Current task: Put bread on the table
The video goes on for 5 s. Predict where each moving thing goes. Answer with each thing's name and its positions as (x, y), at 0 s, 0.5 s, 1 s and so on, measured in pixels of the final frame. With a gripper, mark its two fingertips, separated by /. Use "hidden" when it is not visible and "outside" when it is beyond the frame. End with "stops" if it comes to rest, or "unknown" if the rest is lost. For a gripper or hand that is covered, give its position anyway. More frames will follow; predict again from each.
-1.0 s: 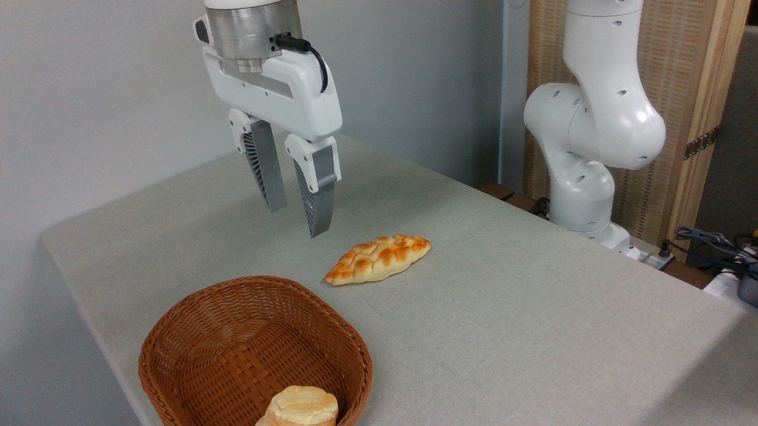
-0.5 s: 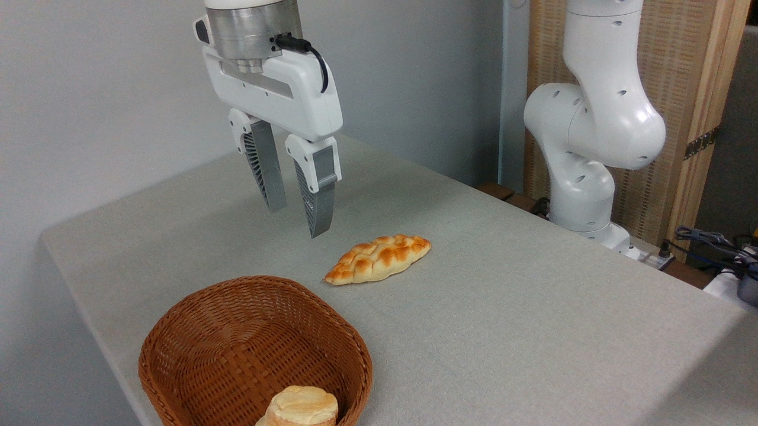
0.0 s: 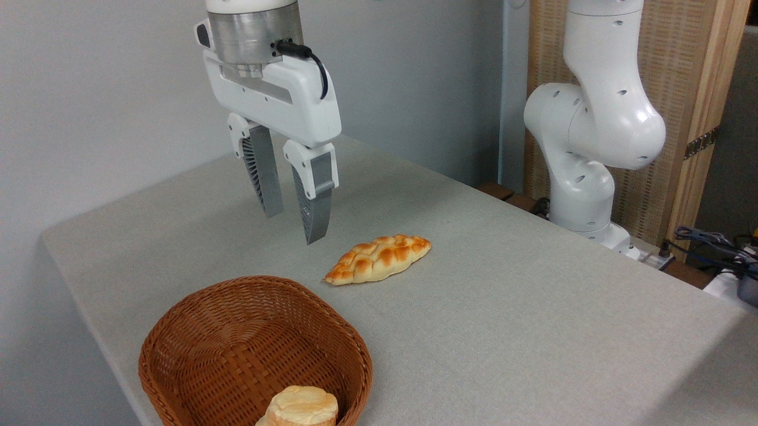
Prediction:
round golden bread roll: (298, 418) (298, 418) (299, 418) (299, 418) (300, 418) (300, 419) (300, 419) (296, 399) (285, 348) (341, 248) (387, 246)
white robot gripper with gray fingers: (274, 214)/(316, 241) (254, 273)/(297, 305) (253, 322)/(294, 354) (263, 364)/(303, 394) (273, 400)/(309, 425) (280, 406)/(304, 425) (282, 407)/(304, 425) (280, 386)/(299, 402) (269, 330)/(289, 347) (324, 232)/(343, 246) (368, 222)/(389, 239)

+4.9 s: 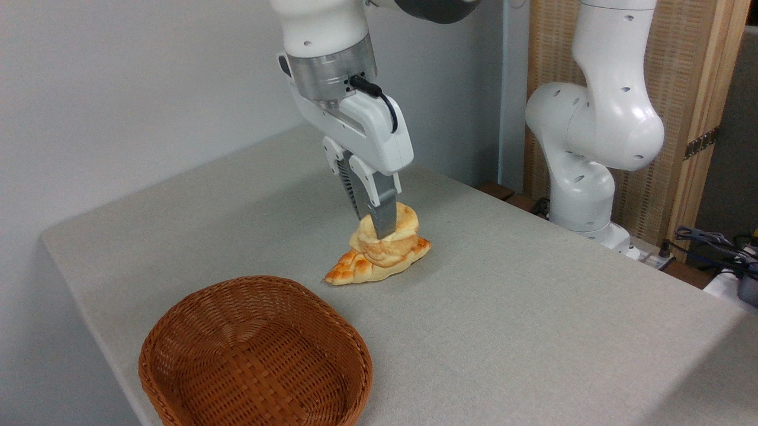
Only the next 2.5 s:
round golden bread roll: (385, 234) (396, 292) (405, 298) stops
white robot gripper with gray fingers: (368, 222)/(386, 237) (367, 222)/(402, 247) (359, 217)/(398, 245) (311, 198)/(351, 226) (281, 191)/(320, 218) (277, 196)/(315, 225)

